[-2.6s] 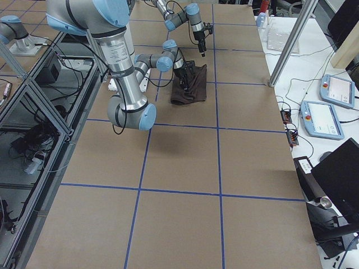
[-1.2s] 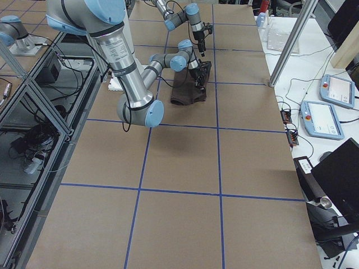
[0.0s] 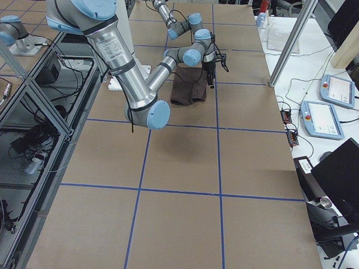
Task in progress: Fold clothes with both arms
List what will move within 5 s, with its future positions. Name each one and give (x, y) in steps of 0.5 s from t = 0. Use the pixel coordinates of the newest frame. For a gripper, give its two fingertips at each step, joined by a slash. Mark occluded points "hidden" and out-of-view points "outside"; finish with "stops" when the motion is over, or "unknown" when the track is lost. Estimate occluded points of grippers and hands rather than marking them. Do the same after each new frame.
robot's left gripper: (206, 60)/(206, 65) (209, 68)/(209, 72) (209, 70)/(209, 72) (211, 69)/(211, 69) (211, 66)/(211, 66) (212, 61)/(212, 64) (215, 51)/(213, 55) stops
robot's right gripper: (213, 79)/(212, 88) (214, 80)/(212, 89) (214, 80)/(212, 89) (214, 80)/(212, 89) (213, 81)/(212, 90) (212, 79)/(211, 88) (201, 75)/(200, 84) (196, 82)/(196, 89) (199, 88)/(198, 95) (206, 93)/(206, 100) (215, 92)/(215, 99)

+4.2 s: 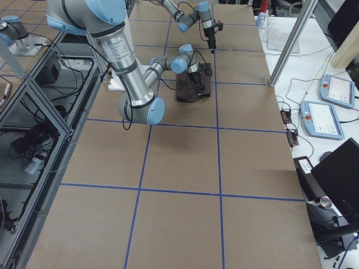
robot's left gripper: (215, 50)/(213, 54) (215, 49)/(213, 53) (214, 49)/(212, 53) (210, 44)/(207, 48) (210, 26)/(206, 32) (211, 4)/(207, 10) outside/(201, 4) outside stops
robot's right gripper: (201, 91)/(201, 98) (211, 94)/(210, 100) (217, 90)/(217, 97) (222, 96)/(224, 105) (223, 129)/(230, 141) (204, 167)/(209, 184) (193, 172)/(195, 191) (189, 164)/(190, 183) (187, 165)/(188, 184) stops

